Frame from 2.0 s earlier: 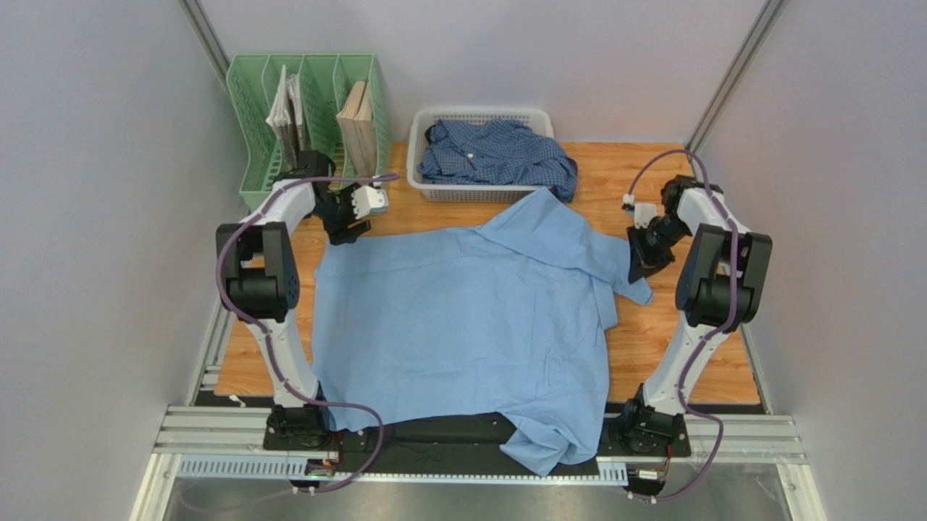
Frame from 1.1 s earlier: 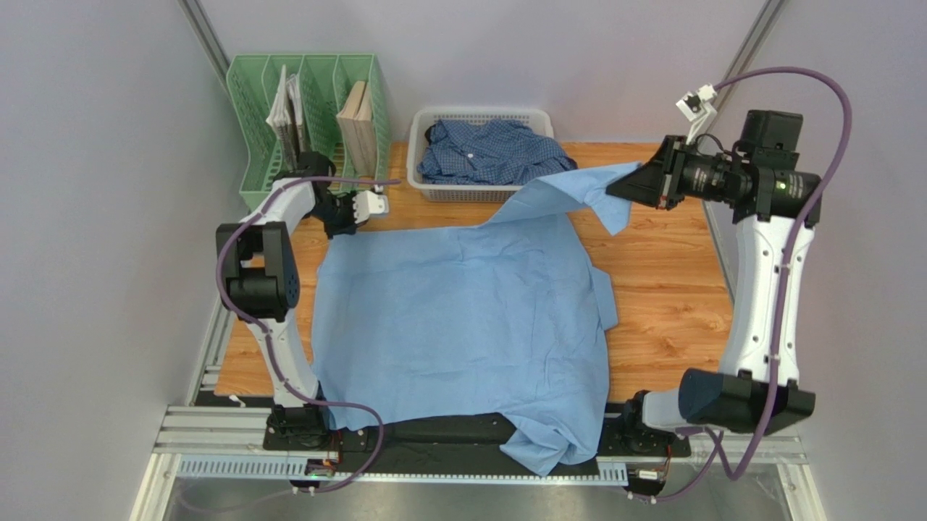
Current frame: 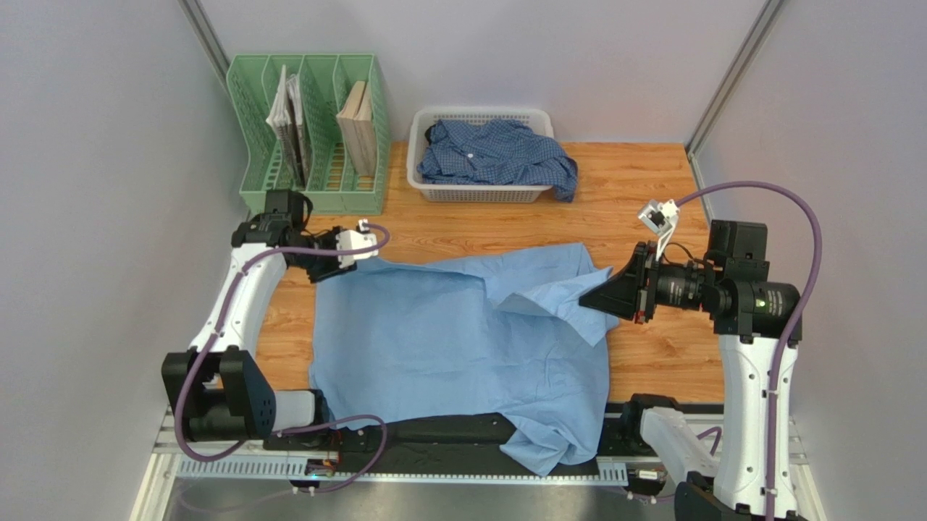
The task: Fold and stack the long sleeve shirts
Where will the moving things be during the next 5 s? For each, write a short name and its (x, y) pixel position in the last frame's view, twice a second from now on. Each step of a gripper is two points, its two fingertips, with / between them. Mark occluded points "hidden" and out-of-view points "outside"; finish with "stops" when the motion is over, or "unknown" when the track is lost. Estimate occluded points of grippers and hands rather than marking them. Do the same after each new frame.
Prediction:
light blue long sleeve shirt: (469, 346) (468, 345) (469, 346) (471, 346) (471, 346) (474, 344) (498, 329) stops
robot's left gripper: (344, 261)/(345, 273) (354, 234)/(357, 242) (351, 292)/(352, 298) (367, 248)/(378, 277) (379, 268)/(390, 287) (369, 288)/(376, 294) (389, 237)/(401, 250) (401, 228)/(423, 253) (372, 226)/(400, 246) (410, 264)/(424, 284) (458, 263)/(465, 291)
robot's right gripper: (582, 299)/(582, 299) (588, 293)/(588, 293) (573, 298)/(573, 298) (494, 285)/(494, 285) (496, 268)/(514, 259) (555, 286)/(569, 282) (578, 275)/(597, 273) (499, 278)/(515, 273) (451, 275)/(467, 270) (466, 241)/(478, 241) (564, 276)/(577, 280)

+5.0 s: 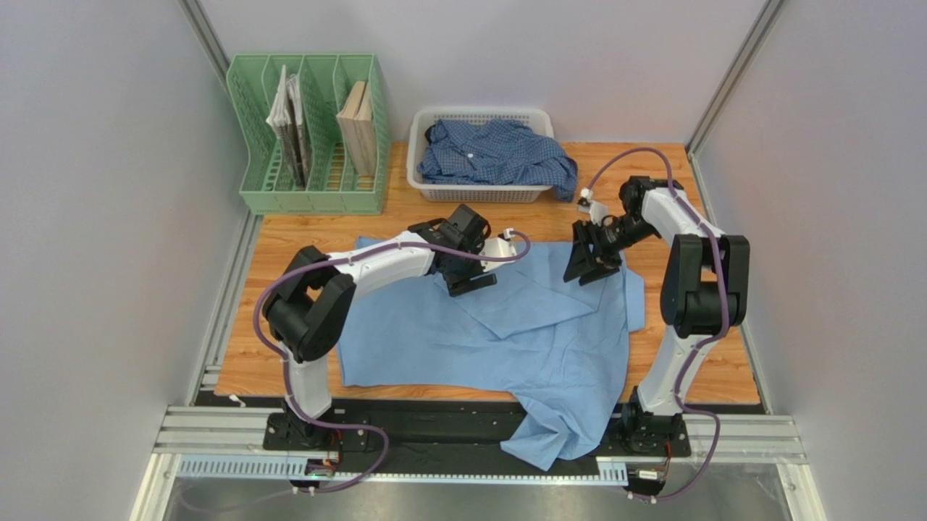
robot's left gripper: (458, 262)/(466, 289) (459, 269)/(464, 296) (456, 270)/(456, 270) (404, 255)/(404, 255) (393, 263)/(393, 263) (416, 251)/(416, 251) (397, 234)/(397, 234) (365, 268)/(379, 274) (374, 288)/(386, 298) (373, 263)/(386, 276) (424, 320)/(419, 351)
robot's right gripper: (565, 280)/(579, 283) (570, 288)/(585, 290) (571, 289)/(588, 289) (573, 279)/(590, 277) (578, 266)/(594, 263) (578, 271)/(595, 269) (579, 270)/(596, 267) (582, 260)/(598, 256) (591, 295)/(606, 290) (591, 261)/(608, 253) (617, 340)/(628, 312)

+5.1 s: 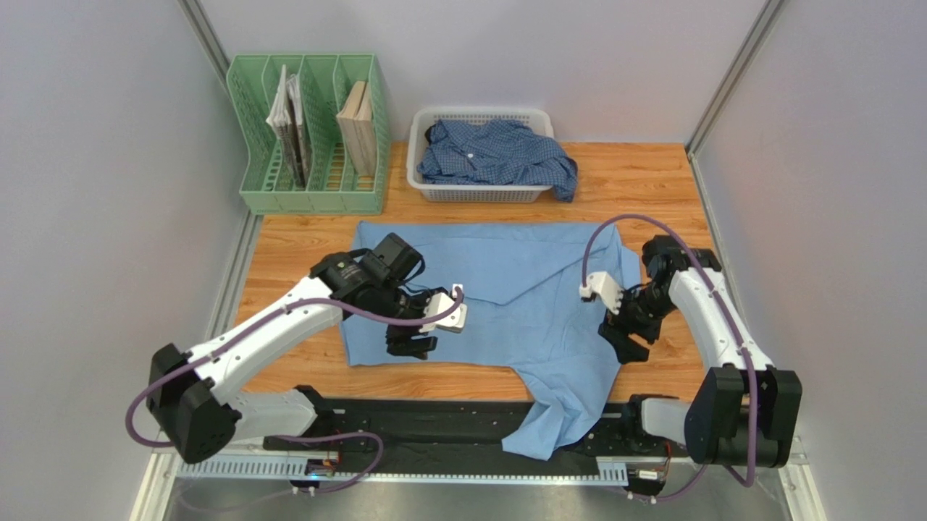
light blue long sleeve shirt: (500, 311) (500, 311) (500, 311) (500, 311) (500, 311) (500, 311) (500, 310) (498, 303) (494, 290) (490, 277) (490, 275)
robot's left gripper: (433, 330)/(426, 358) (389, 329)/(391, 351) (379, 319)/(384, 341) (373, 322)/(377, 342) (361, 320)/(367, 343) (354, 333)/(356, 357) (357, 351)/(355, 372) (358, 358)/(358, 358) (366, 300)/(366, 300) (366, 279)/(366, 279) (361, 256)/(375, 272)
robot's right gripper: (621, 361)/(628, 333) (625, 384)/(611, 347) (607, 394)/(588, 368) (589, 354)/(588, 353) (570, 416)/(548, 385) (562, 417)/(551, 391) (553, 393)/(553, 393) (565, 370)/(565, 370) (559, 297)/(559, 297) (542, 255)/(540, 243) (589, 239)/(600, 217)

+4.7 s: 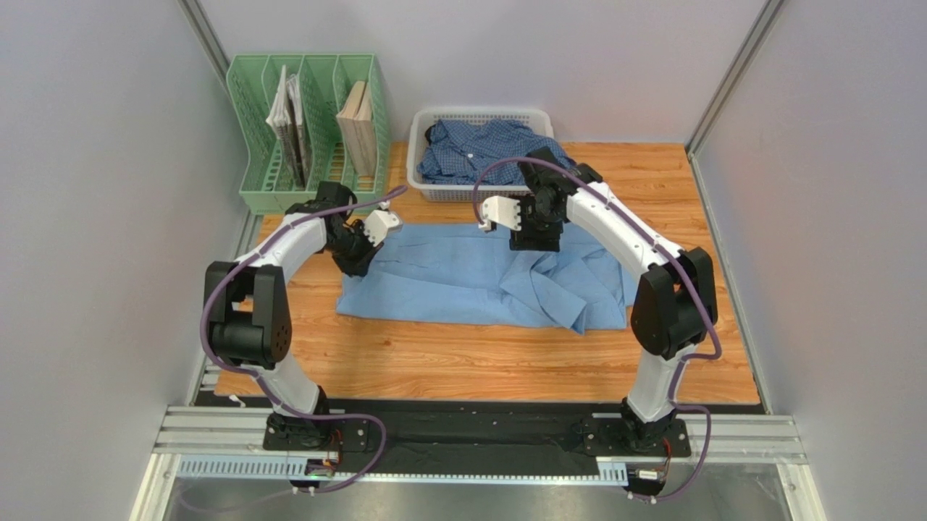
robot's left gripper: (364, 274)/(365, 274) (375, 249)/(389, 268) (387, 249)/(402, 267) (387, 249)/(402, 268) (412, 245)/(428, 266) (465, 248)/(489, 267) (488, 239)/(488, 239) (481, 217)/(481, 217) (492, 225)/(492, 225) (494, 221)/(494, 221) (453, 216)/(466, 197)
robot's right gripper: (543, 249)/(542, 223) (585, 250)/(599, 230) (539, 323)/(557, 298) (521, 290)/(521, 290) (505, 234)/(505, 234) (502, 197)/(502, 197) (504, 203)/(504, 204) (538, 180)/(545, 195) (534, 263)/(552, 236) (506, 246)/(513, 228) (567, 170)/(567, 170)

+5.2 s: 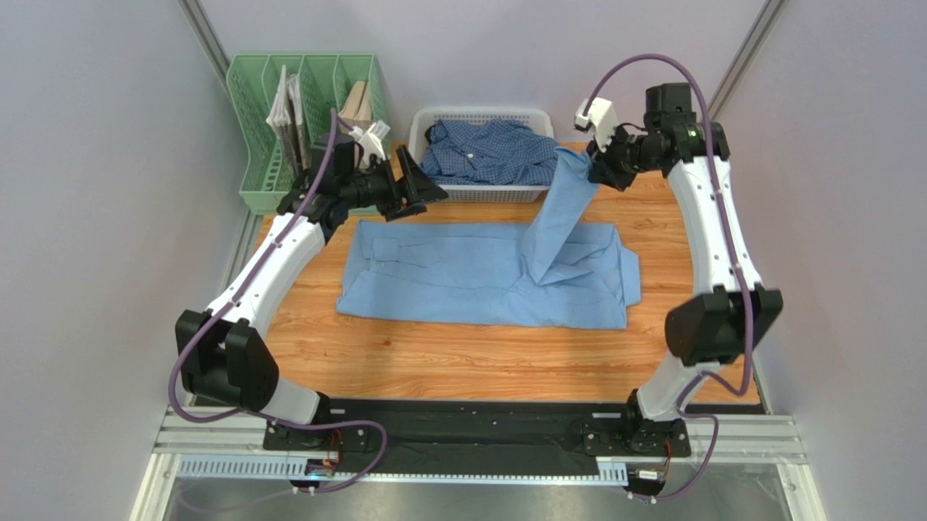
robot's left gripper: (427, 208)/(447, 195) (399, 247)/(426, 241) (393, 240)/(418, 244) (386, 244)/(412, 248) (436, 252)/(446, 253) (489, 208)/(500, 210) (518, 219)/(526, 220) (525, 225)/(528, 225) (516, 224)/(516, 224) (502, 230)/(509, 231) (407, 204)/(427, 209)
robot's right gripper: (594, 178)/(594, 178) (591, 166)/(591, 166) (559, 140)/(559, 140) (567, 132)/(567, 132) (552, 121)/(552, 121) (555, 127)/(555, 127) (555, 130)/(555, 130) (556, 128)/(556, 128) (557, 136)/(557, 136) (553, 146)/(553, 146) (513, 230)/(513, 230)

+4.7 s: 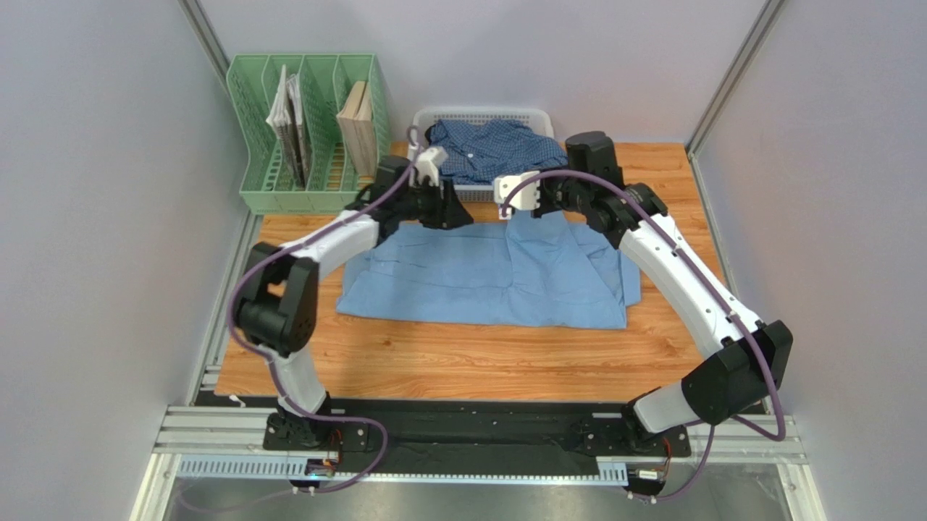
light blue long sleeve shirt: (490, 272) (490, 274) (490, 275) (490, 275) (490, 275) (491, 275) (496, 276) (519, 278) (558, 273) (574, 271) (572, 266)
robot's left gripper: (460, 218)/(473, 220) (383, 233)/(402, 233) (371, 258)/(388, 257) (379, 283)/(399, 284) (391, 289)/(405, 285) (406, 277)/(409, 276) (391, 261)/(391, 261) (371, 253)/(396, 258) (394, 206)/(411, 230) (468, 255)/(470, 272) (464, 289)/(464, 295)
robot's right gripper: (538, 179)/(538, 179) (476, 247)/(476, 247) (455, 283)/(466, 261) (564, 275)/(572, 271) (584, 292)/(592, 290) (588, 298)/(596, 295) (597, 298)/(605, 296) (620, 297)/(629, 295) (672, 223)/(685, 219) (649, 276)/(658, 275) (648, 258)/(657, 256)

